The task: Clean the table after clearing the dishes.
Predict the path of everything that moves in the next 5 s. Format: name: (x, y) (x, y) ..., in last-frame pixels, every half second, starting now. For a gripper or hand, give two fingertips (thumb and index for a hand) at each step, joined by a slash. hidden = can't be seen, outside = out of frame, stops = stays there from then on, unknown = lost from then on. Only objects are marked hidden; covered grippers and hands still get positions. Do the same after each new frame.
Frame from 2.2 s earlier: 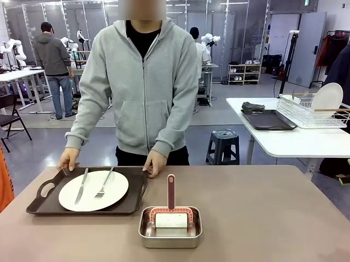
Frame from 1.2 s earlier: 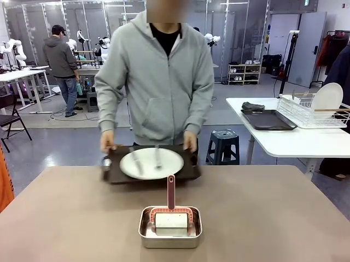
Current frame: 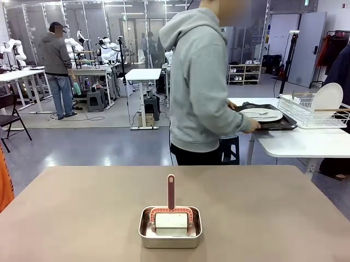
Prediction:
round white plate: (260, 115) (260, 112) (264, 116) (267, 117) stops
silver table knife: (258, 117) (259, 115) (263, 117) (266, 119) (267, 119) (267, 119) (268, 118) (267, 90) (269, 87) (268, 84) (265, 86)
silver fork: (255, 113) (257, 111) (263, 114) (267, 116) stops
dark gray cloth: (253, 106) (253, 106) (253, 106) (253, 106) (253, 106) hidden hidden (272, 86) (271, 91) (269, 83) (268, 85)
hand on the left: (259, 126)/(254, 130) (264, 120)/(260, 126) (265, 123)/(261, 128) (257, 130)/(252, 134) (238, 140)/(232, 144) (254, 128)/(249, 131) (268, 118)/(264, 120) (269, 91)/(267, 97) (266, 89)/(265, 94) (267, 87)/(265, 92) (262, 88)/(261, 92)
hand on the right: (235, 108)/(231, 110) outside outside outside (245, 100)/(242, 104) outside outside (264, 79)/(266, 82) (261, 84)/(265, 87) outside outside
robot's left gripper: outside (47, 130)/(41, 140) (98, 167)/(94, 159) (109, 181)/(107, 170) (113, 185)/(113, 173) (147, 190)/(148, 176) (155, 184)/(157, 173) (163, 184)/(165, 175) (168, 187)/(170, 178) (170, 192)/(173, 184) (170, 194)/(173, 187)

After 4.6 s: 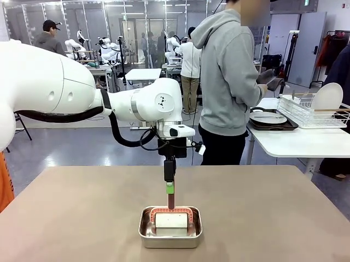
silver table knife: (268, 83) (264, 87) (278, 83) (287, 86) (290, 95) (291, 98) stops
silver fork: (269, 116) (269, 116) (269, 116) (269, 116) (269, 116) (269, 116) (269, 112) (265, 99) (268, 84) (275, 84) (283, 87)
pink-handled lint roller: (171, 208) (171, 208) (171, 208) (171, 209) (171, 209) (173, 201) (158, 177) (124, 171) (118, 172) (119, 176) (119, 181)
dark gray cloth: (269, 80) (267, 87) hidden hidden (249, 97) hidden hidden (265, 98) (268, 83) hidden hidden
hand on the left: (267, 86)/(265, 91) (261, 88)/(260, 93) (279, 82)/(279, 87) (290, 82)/(290, 86) (292, 86)/(291, 91) (277, 109)/(272, 114) (273, 110)/(268, 114) (265, 94)/(264, 100) (266, 84)/(265, 89) (274, 83)/(273, 88) (282, 84)/(282, 90)
robot's left gripper: (171, 193)/(173, 184) (170, 195)/(173, 187) (171, 197)/(173, 192) (171, 197)/(172, 195) (172, 196)/(172, 195) (173, 193)/(173, 191) (161, 159)/(158, 157) (118, 156)/(113, 156) (115, 159)/(110, 160) (116, 160)/(111, 161) (109, 166)/(105, 167)

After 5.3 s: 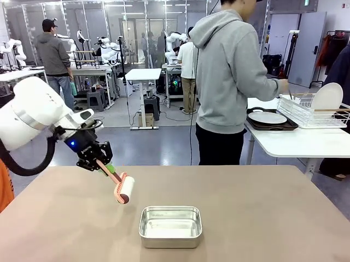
round white plate: (267, 117) (267, 117) (267, 117) (267, 117) (268, 117) (264, 110) (266, 101) (268, 95) (271, 95) (274, 96) (276, 95)
silver fork: (288, 89) (291, 86) (293, 95) (294, 99) stops
pink-handled lint roller: (120, 184) (121, 190) (108, 196) (79, 196) (44, 198) (19, 198) (18, 184) (20, 161) (18, 156) (21, 156) (28, 154)
dark gray cloth: hidden (252, 94) (252, 94) hidden (257, 95) (258, 96) (261, 93) (268, 89) (268, 87) stops
hand on the left: (288, 85)/(288, 91) (294, 81)/(292, 87) (292, 89)/(290, 95) (280, 105)/(276, 111) (272, 116)/(269, 122) (266, 108)/(264, 114) (266, 96)/(262, 102) (265, 92)/(262, 97) (266, 94)/(261, 98) (269, 95)/(264, 100) (271, 94)/(267, 99)
robot's left gripper: (113, 172)/(109, 174) (114, 180)/(110, 182) (104, 185)/(101, 188) (71, 186)/(68, 189) (35, 187)/(31, 189) (11, 186)/(6, 187) (15, 180)/(10, 180) (14, 142)/(8, 141) (14, 145)/(8, 144) stops

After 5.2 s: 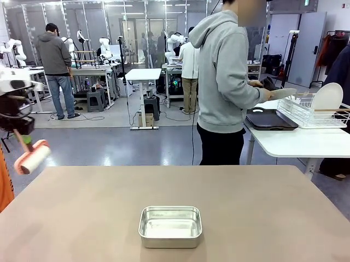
round white plate: (276, 95) (291, 96) (305, 97) (320, 98) stops
pink-handled lint roller: (31, 153) (72, 165) (114, 177) (156, 189) (157, 192) (164, 203) (172, 207) stops
dark gray cloth: (270, 85) hidden hidden hidden hidden (250, 105) stops
hand on the left: (272, 94)/(268, 99) (291, 93)/(287, 99) (310, 93)/(307, 99) (329, 92)/(326, 98) (328, 100)/(323, 107) (285, 131)/(279, 137) (235, 142)/(225, 145) (239, 135)/(230, 139) (232, 137)/(223, 140) (214, 141)/(205, 144) (190, 146)/(184, 150)
hand on the right: (259, 83)/(263, 86) outside outside outside outside outside outside outside outside (221, 128)/(219, 132) (215, 138)/(215, 142)
robot's left gripper: (29, 141)/(24, 140) (75, 138)/(73, 134) (137, 168)/(138, 163) (155, 179)/(156, 174) (157, 182)/(158, 177) (164, 193)/(165, 189) (172, 197)/(172, 193) (172, 198)/(172, 194) (172, 198)/(172, 193) (168, 196)/(170, 186) (171, 190)/(173, 177)

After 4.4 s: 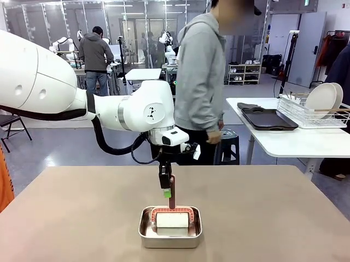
hand on the left: (218, 140)/(209, 142) (195, 145)/(188, 148) (172, 150)/(167, 154) (148, 156)/(147, 160) (140, 158)/(138, 163) (133, 160)/(130, 165) (132, 159)/(129, 165) (136, 158)/(134, 163) (140, 156)/(139, 162) (133, 157)/(132, 163) (129, 159)/(127, 165)
hand on the right: (222, 126)/(220, 130) (216, 136)/(215, 140) (210, 146)/(211, 150) (203, 156)/(207, 159) (198, 158)/(202, 162) (193, 161)/(197, 165) (191, 162)/(196, 166) (192, 162)/(196, 166) (193, 162)/(197, 166) stops
robot's left gripper: (168, 197)/(170, 187) (171, 190)/(173, 177) (170, 190)/(172, 177) (171, 190)/(172, 177) (171, 190)/(172, 176) (154, 155)/(150, 153) (92, 131)/(88, 143) (26, 126)/(30, 144) outside outside outside

